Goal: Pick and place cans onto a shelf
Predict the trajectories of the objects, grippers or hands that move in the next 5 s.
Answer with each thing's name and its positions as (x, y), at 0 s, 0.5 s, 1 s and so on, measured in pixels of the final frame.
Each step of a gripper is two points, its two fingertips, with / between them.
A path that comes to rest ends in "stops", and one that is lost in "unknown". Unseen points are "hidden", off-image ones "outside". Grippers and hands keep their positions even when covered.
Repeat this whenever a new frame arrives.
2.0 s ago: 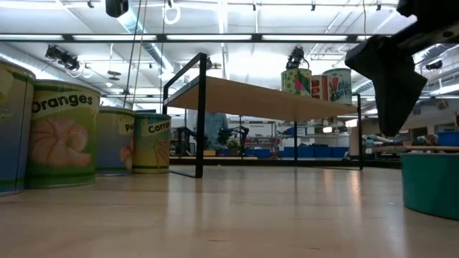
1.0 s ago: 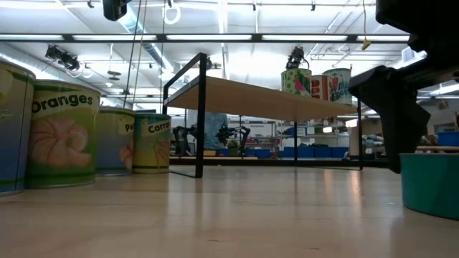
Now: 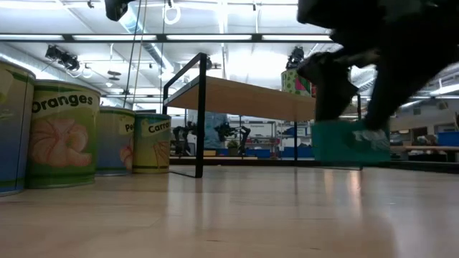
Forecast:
teal tuna can: (351, 142) (301, 77) (270, 54) (273, 69) (275, 84) stops
robot's left gripper: outside outside outside outside outside outside (157, 7)/outside (130, 61)/(134, 40) (139, 84)/(145, 71) (140, 91)/(149, 78) (132, 108)/(140, 98)
robot's right gripper: (368, 128)/(323, 132) (306, 67)/(291, 79) (270, 48)/(266, 56) (264, 72)/(259, 76) (275, 76)/(268, 81) (276, 80)/(269, 84) (271, 72)/(265, 77) (253, 20)/(251, 30) outside outside outside

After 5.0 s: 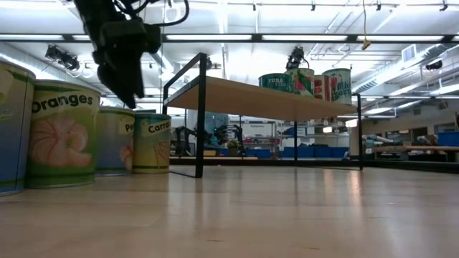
robot's left gripper: (132, 108)/(140, 98) (120, 115)/(136, 108) (118, 118)/(134, 111) (112, 112)/(126, 105) (77, 108)/(66, 107) (80, 105)/(63, 103) (77, 101)/(51, 94) (74, 115)/(45, 109) (76, 119)/(48, 114) (84, 130)/(57, 127) (86, 134)/(63, 132)

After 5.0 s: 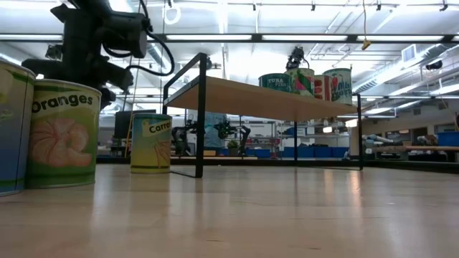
peaches can: hidden hidden (119, 72) (167, 62) (200, 61) (205, 64) (209, 66) (213, 67) stops
robot's left gripper: (86, 134)/(63, 132) (86, 107)/(72, 102) (121, 67)/(121, 63) (168, 60)/(174, 56) (198, 65)/(206, 54) (200, 72)/(208, 61) (207, 74)/(215, 61) (218, 71)/(226, 58) (233, 67)/(242, 54) (240, 39)/(250, 25) (231, 9)/outside

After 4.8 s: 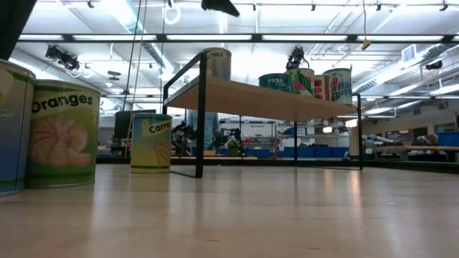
robot's left gripper: (238, 15)/outside (223, 3)/outside (217, 16)/(221, 7) (212, 13)/(219, 5) outside outside (156, 15)/(162, 3) (135, 31)/(142, 15) (122, 45)/(130, 27) stops
robot's right gripper: outside outside outside/(260, 10) outside/(252, 15) outside outside outside/(214, 1) outside/(200, 8) (200, 15)/(207, 31) (203, 31)/(209, 47) (207, 55)/(213, 67)

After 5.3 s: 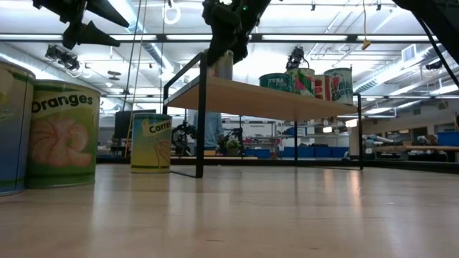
peaches can: (218, 68) (224, 72) (248, 73) (266, 75) (283, 81) (288, 83) (298, 84) hidden hidden hidden hidden
robot's right gripper: (208, 63)/(215, 73) (213, 73)/(225, 81) (237, 76)/(249, 82) (259, 71)/(270, 76) (274, 81)/(283, 85) (282, 81)/(281, 85) (292, 85)/(287, 89) (295, 87)/(288, 90) (299, 84)/(291, 87) (306, 89)/(298, 89) (310, 89)/(302, 87)

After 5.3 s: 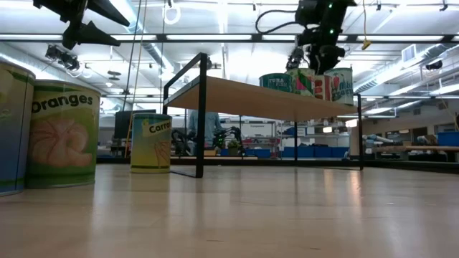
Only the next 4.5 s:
carrots can: (151, 143) (151, 143) (151, 143) (151, 143) (151, 143) (151, 143) (151, 143) (141, 141) (133, 99) (179, 65)
robot's left gripper: (122, 45)/(131, 26) (124, 59)/(129, 38) (126, 103)/(137, 89) (135, 118)/(147, 104) (133, 126)/(139, 115) (143, 136)/(149, 129) (153, 134)/(162, 129) (149, 134)/(155, 128) (127, 91)/(131, 85) (175, 52)/(187, 46)
robot's right gripper: (316, 83)/(309, 80) (292, 47)/(295, 41) (257, 24)/(262, 24) (249, 24)/(255, 26) stops

